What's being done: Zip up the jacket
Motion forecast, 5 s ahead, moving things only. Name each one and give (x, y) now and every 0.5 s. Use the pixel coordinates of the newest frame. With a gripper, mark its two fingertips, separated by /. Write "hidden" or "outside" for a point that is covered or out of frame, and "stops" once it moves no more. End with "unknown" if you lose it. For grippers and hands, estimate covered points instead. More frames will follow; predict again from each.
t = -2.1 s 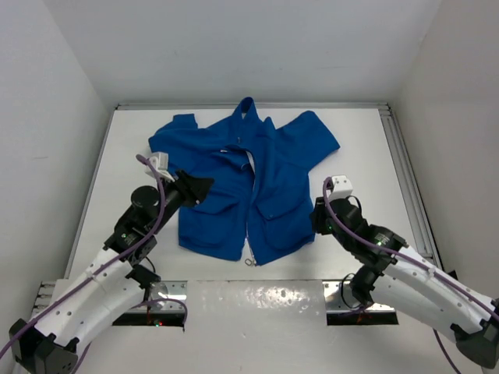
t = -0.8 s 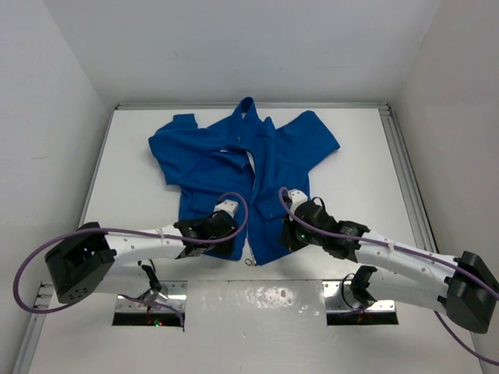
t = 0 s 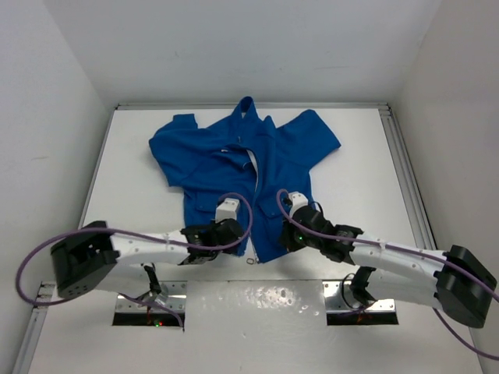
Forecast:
robot's left gripper: (234, 238)/(235, 238) (233, 224)/(234, 224) (234, 223)/(235, 223) (235, 224)/(236, 224) (231, 225)/(240, 225) (232, 221)/(240, 222) (236, 221)/(243, 222) (241, 220)/(242, 221) (239, 220)/(239, 220) (239, 222)/(240, 223) (240, 225)/(243, 227)
robot's right gripper: (277, 241)/(277, 241) (246, 223)/(256, 222) (241, 227)/(249, 228) (241, 226)/(244, 227) (240, 221)/(240, 221) (241, 217)/(241, 217) (243, 218)/(243, 218) (243, 218)/(243, 218) (240, 223)/(245, 224) (234, 220)/(239, 222) (238, 218)/(238, 218)

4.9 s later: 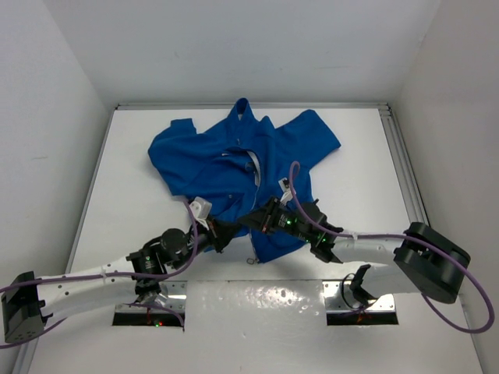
robot's left gripper: (240, 225)/(241, 225) (239, 224)/(247, 230) (241, 225)/(242, 225) (242, 227)/(244, 229) (243, 227)/(244, 228) (232, 208)/(233, 208) (233, 204)/(234, 204) (228, 199)/(229, 200) stops
robot's right gripper: (238, 219)/(238, 219) (236, 216)/(236, 216) (237, 216)/(237, 216) (235, 220)/(235, 220) (236, 219)/(236, 219) (253, 209)/(262, 206) (270, 246)/(270, 246) (264, 256)/(272, 251) (262, 256)/(271, 250) (260, 251)/(269, 245) (262, 257)/(271, 251)

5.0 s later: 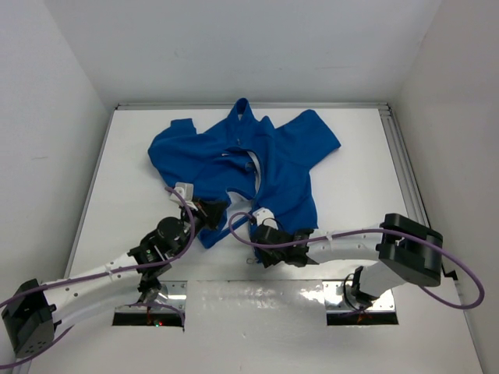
robot's left gripper: (224, 200)/(225, 200) (224, 200)/(225, 200) (225, 201)/(226, 201) (225, 198)/(226, 198) (236, 204)/(236, 204) (239, 202)/(240, 202) stops
robot's right gripper: (262, 257)/(271, 251) (261, 255)/(263, 253) (260, 253)/(261, 253) (256, 218)/(256, 218) (262, 211)/(262, 211) (262, 207)/(262, 207) stops

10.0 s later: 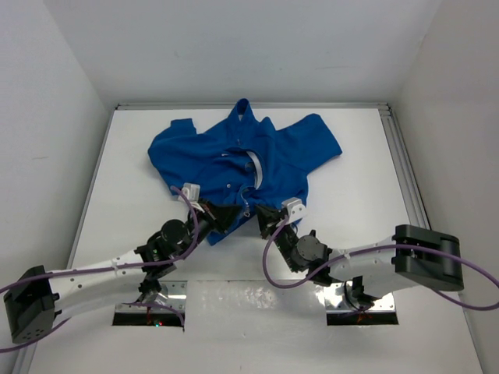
robot's left gripper: (241, 205)/(241, 205) (240, 210)/(240, 210) (240, 213)/(240, 214) (238, 214)/(239, 214) (230, 212)/(230, 212) (224, 211)/(225, 212) (221, 212)/(222, 212) (216, 212)/(217, 212) stops
robot's right gripper: (256, 204)/(256, 204) (255, 206)/(255, 206) (250, 208)/(250, 208) (248, 213)/(248, 213) (259, 233)/(259, 233) (267, 257)/(278, 253) (264, 257)/(266, 255) (259, 269)/(267, 257) (259, 262)/(267, 251) (261, 261)/(269, 251) (260, 252)/(260, 252)

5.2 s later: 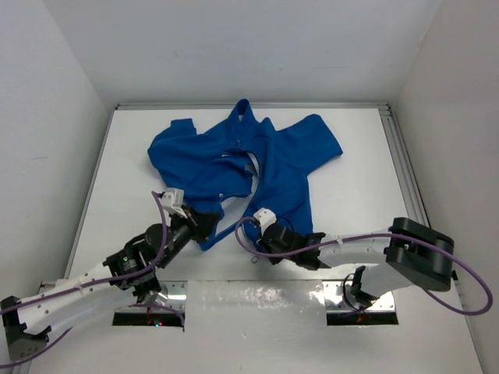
robot's left gripper: (219, 213)/(220, 213) (230, 209)/(231, 210) (235, 199)/(236, 199) (239, 198)/(240, 198) (242, 200)/(243, 200) stops
robot's right gripper: (264, 251)/(264, 251) (255, 211)/(255, 211) stops

